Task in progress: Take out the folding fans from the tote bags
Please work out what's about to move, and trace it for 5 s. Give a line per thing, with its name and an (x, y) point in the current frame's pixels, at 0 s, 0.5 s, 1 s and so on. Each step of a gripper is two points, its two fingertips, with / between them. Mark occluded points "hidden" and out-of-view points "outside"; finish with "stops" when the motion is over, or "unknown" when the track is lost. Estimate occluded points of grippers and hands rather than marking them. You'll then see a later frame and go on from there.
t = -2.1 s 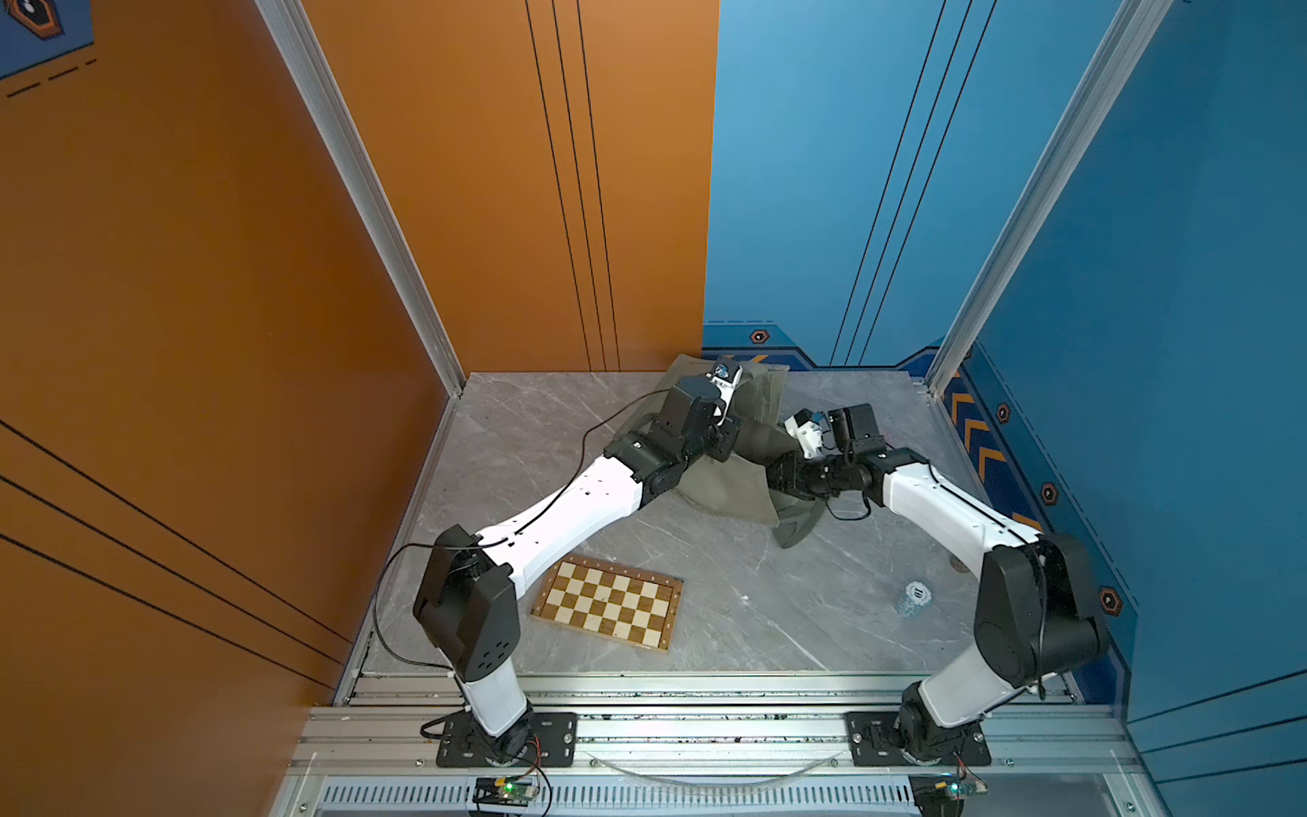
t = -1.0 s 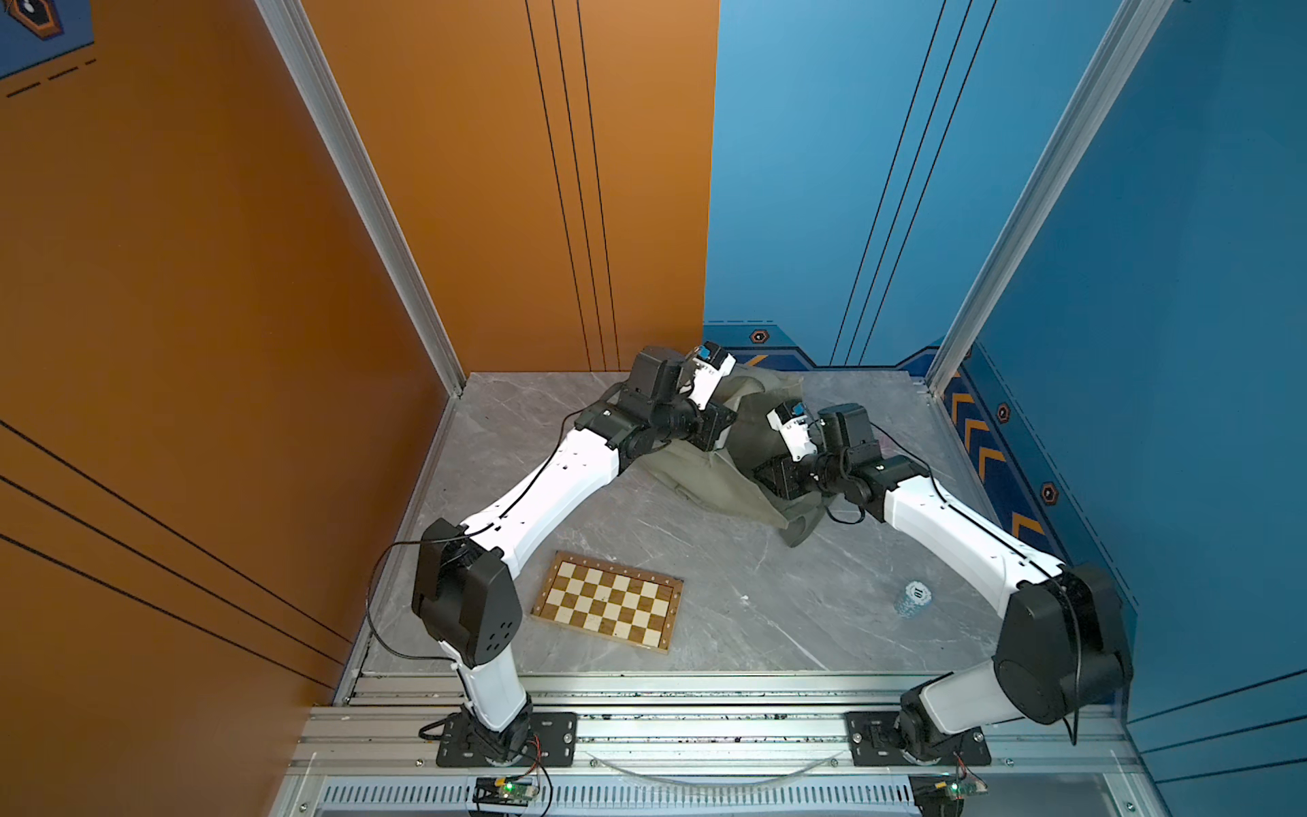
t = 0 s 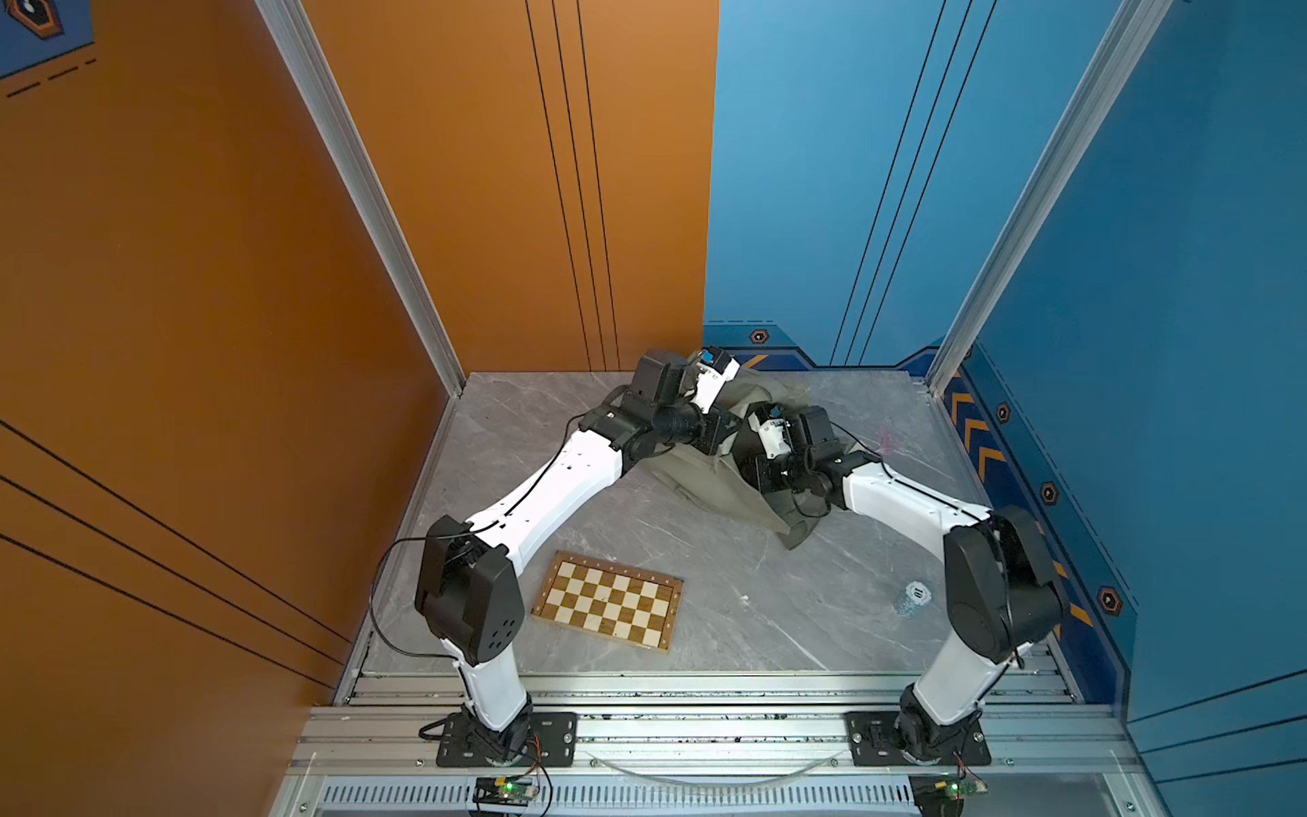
olive green tote bag: (729, 447) (752, 447) (751, 439) (745, 437) (746, 439) (747, 439) stops
robot's left gripper: (742, 424)/(744, 425) (738, 442)/(740, 443) (742, 444)/(745, 446) (719, 411)/(721, 412) (753, 443)/(755, 445) (759, 448)/(761, 450) (756, 449)/(758, 452) stops
robot's right gripper: (734, 473)/(747, 471) (732, 443)/(744, 453) (727, 431)/(737, 447) (722, 435)/(729, 453) (726, 429)/(731, 452) (727, 421)/(729, 446) (729, 426)/(732, 449) (735, 437)/(738, 453) (736, 446)/(737, 451) stops

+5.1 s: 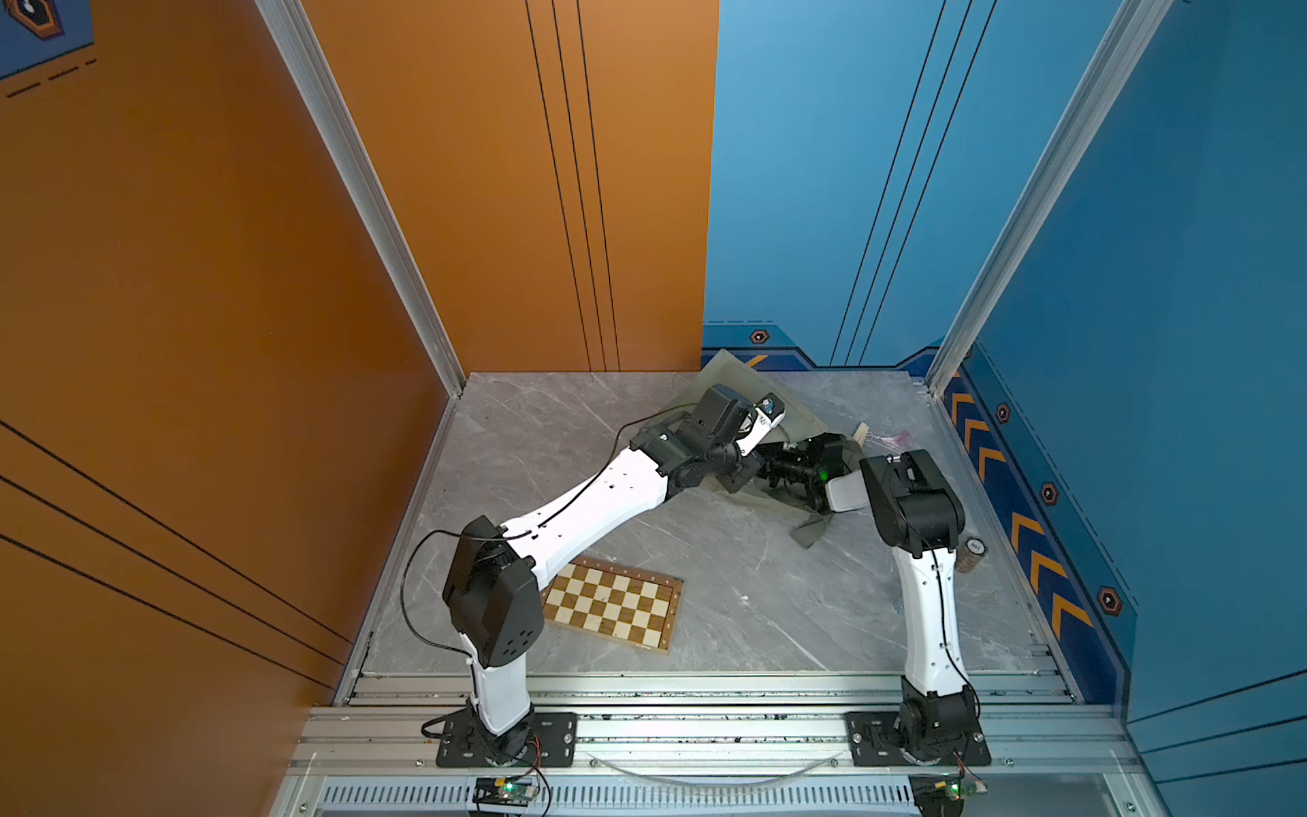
olive green tote bag: (758, 437) (766, 447) (759, 440) (753, 432) (745, 427) (739, 422) (715, 416) (709, 422) (718, 427) (725, 433) (722, 437)
bamboo folding fan with tassel: hidden (749, 437) (779, 426) (809, 415) (845, 390) (876, 365) (890, 375) (869, 413) (852, 444) (843, 458) (843, 456)
pink folding fan: hidden (749, 421) (757, 431) (764, 441) (758, 434) (748, 421) (711, 411) (695, 417) (698, 418) (705, 421) (708, 422)
robot's left gripper: (747, 451)/(749, 453) (727, 412)/(729, 413) (694, 389)/(697, 391) (686, 380)/(688, 382) (683, 379)/(686, 381) (656, 368)/(658, 369) (632, 365)/(635, 367) (639, 370)/(641, 372) (649, 378)/(652, 379) (671, 396)/(674, 397) (677, 407)/(680, 408)
robot's right gripper: (735, 450)/(735, 453) (735, 460)/(736, 461) (747, 461)/(749, 461) (788, 432)/(790, 431) (858, 376)/(860, 377) (876, 360)/(876, 362) (892, 368)/(891, 370) (861, 406)/(863, 409) (847, 453)/(849, 455) (843, 456)/(854, 467) (865, 429)/(880, 444)

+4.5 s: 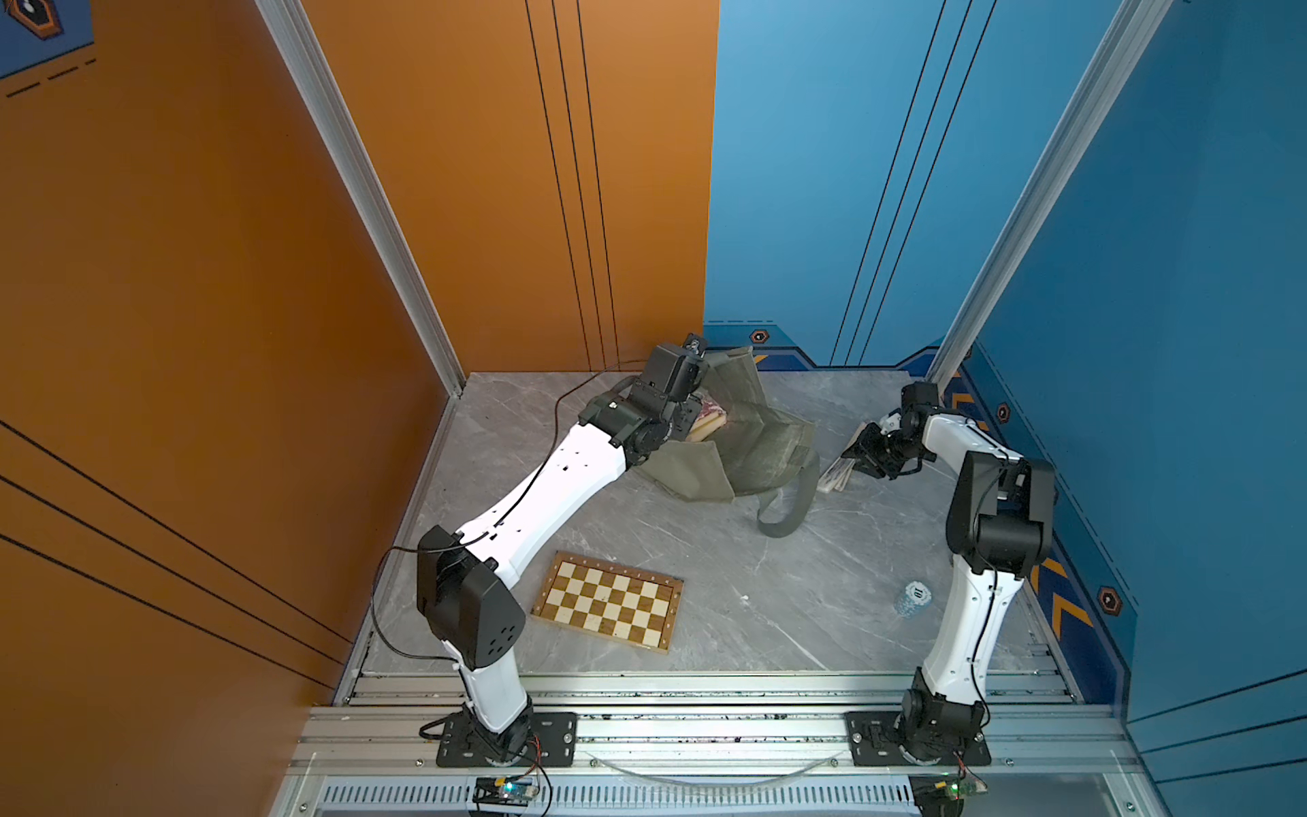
robot's left gripper: (671, 396)/(674, 397) (677, 407)/(680, 408) (674, 405)/(676, 406) (694, 417)/(697, 418) (703, 433)/(706, 434) (727, 441)/(730, 442) (718, 444)/(720, 444) (729, 450)/(731, 450) (728, 450)/(731, 450) (728, 448)/(731, 448) (729, 460)/(731, 460)
robot's right gripper: (843, 456)/(854, 467) (865, 429)/(880, 444) (804, 425)/(811, 438) (764, 478)/(775, 482) (762, 503)/(776, 500) (754, 505)/(768, 499) (746, 494)/(760, 489) (740, 484)/(753, 479) (734, 490)/(746, 486) (709, 457)/(722, 463) (708, 442)/(719, 457)

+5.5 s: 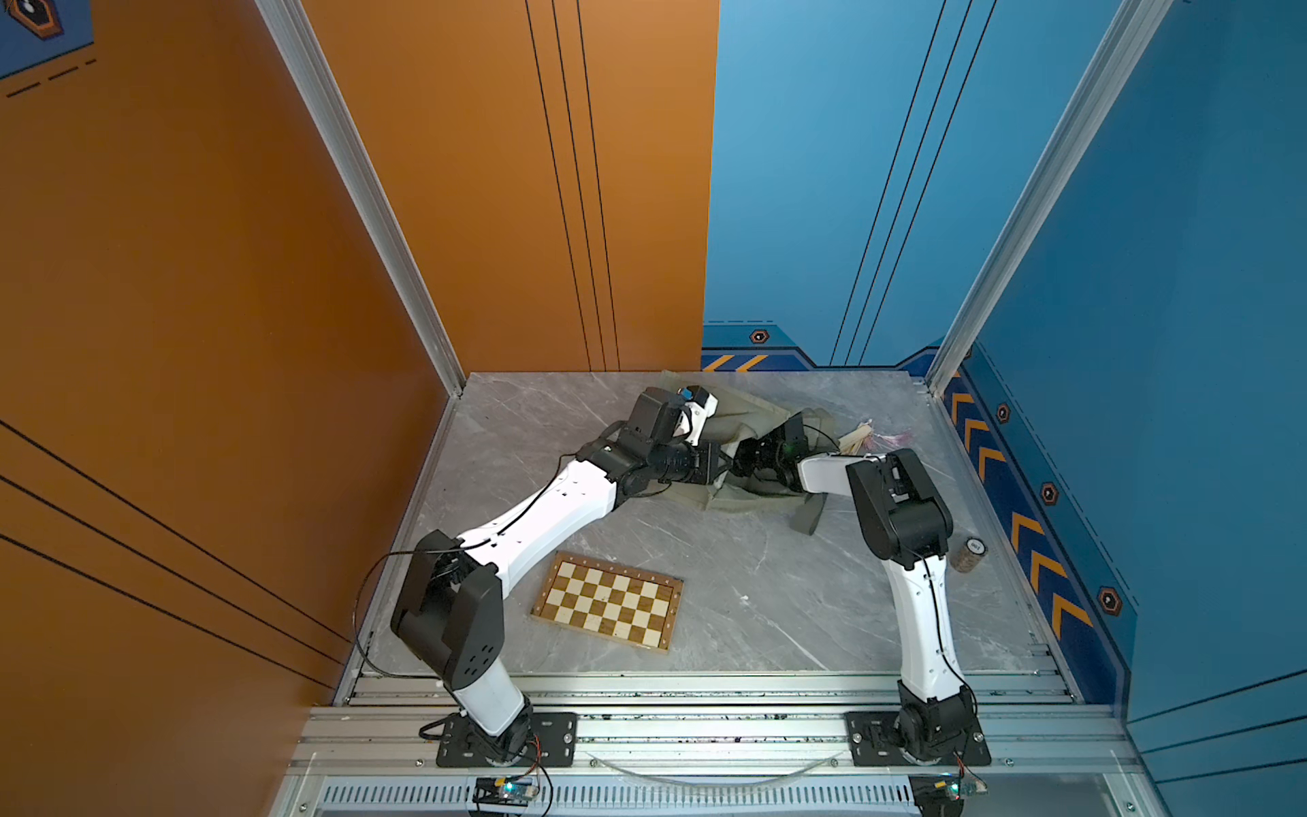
robot's left gripper: (731, 464)/(733, 465) (737, 463)/(740, 464) (738, 463)/(740, 463) (712, 471)/(714, 471) (706, 476)/(708, 477) (707, 478)/(709, 479) stops
robot's right gripper: (703, 434)/(713, 453) (699, 432)/(711, 453) (702, 440)/(711, 454) (707, 454)/(710, 458) (693, 442)/(703, 457) (687, 437)/(698, 455) (685, 435)/(697, 455) (692, 448)/(698, 457) (695, 454)/(698, 457) (699, 459)/(701, 461) (715, 470)/(716, 471)

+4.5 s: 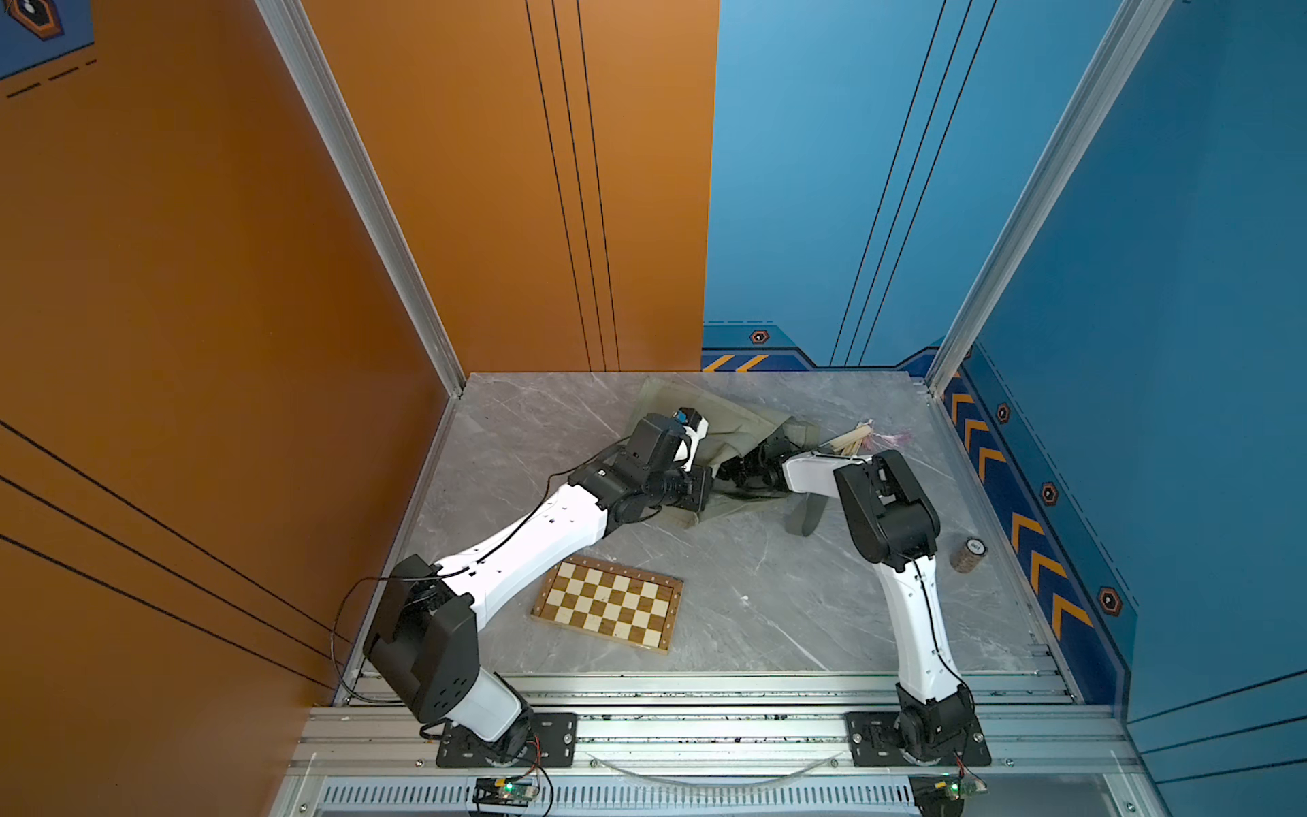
olive green tote bag: (723, 447) (722, 446) (721, 445) (717, 445) (700, 445) (696, 443) (690, 441) (686, 438) (706, 432) (721, 426) (742, 429)
robot's left gripper: (711, 484)/(713, 484) (714, 483)/(716, 484) (710, 481)/(712, 482) (708, 488)/(711, 489) (694, 481)/(697, 481) (689, 472)/(692, 472) (683, 445)/(685, 444) (691, 416)/(693, 416) (725, 396)/(726, 395) (733, 385)/(734, 384) (745, 372)/(745, 370)
robot's right gripper: (699, 459)/(701, 461) (715, 470)/(716, 471) (724, 454)/(724, 454) (727, 459)/(736, 465) (687, 441)/(697, 451) (686, 465)/(698, 471) (692, 481)/(707, 480) (684, 510)/(697, 502) (692, 516)/(704, 508) (707, 502)/(721, 492) (721, 476)/(737, 470)

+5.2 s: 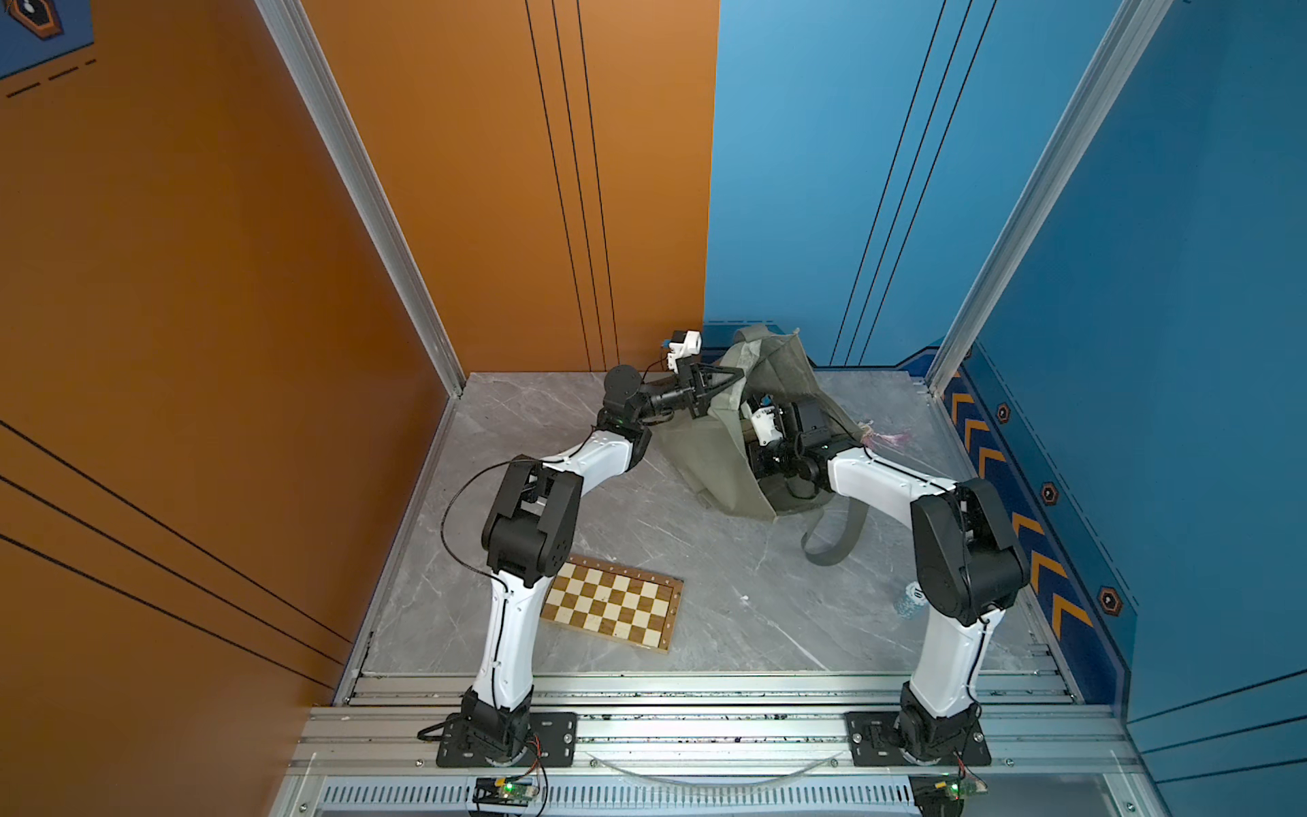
olive green tote bag: (754, 431) (762, 449) (774, 462) (777, 463) (779, 465) stops
robot's left gripper: (744, 375)/(743, 373) (739, 402)/(739, 401) (746, 428)/(747, 427) (746, 433)/(747, 432) (749, 434)/(750, 433) stops
robot's right gripper: (728, 458)/(745, 454) (735, 441)/(759, 440) (743, 443)/(773, 452) (752, 460)/(783, 474) (756, 465)/(780, 476) (763, 466)/(784, 477) (764, 461)/(785, 474) (757, 456)/(773, 469) (757, 460)/(772, 473) (755, 457)/(765, 465) (760, 467)/(763, 470)

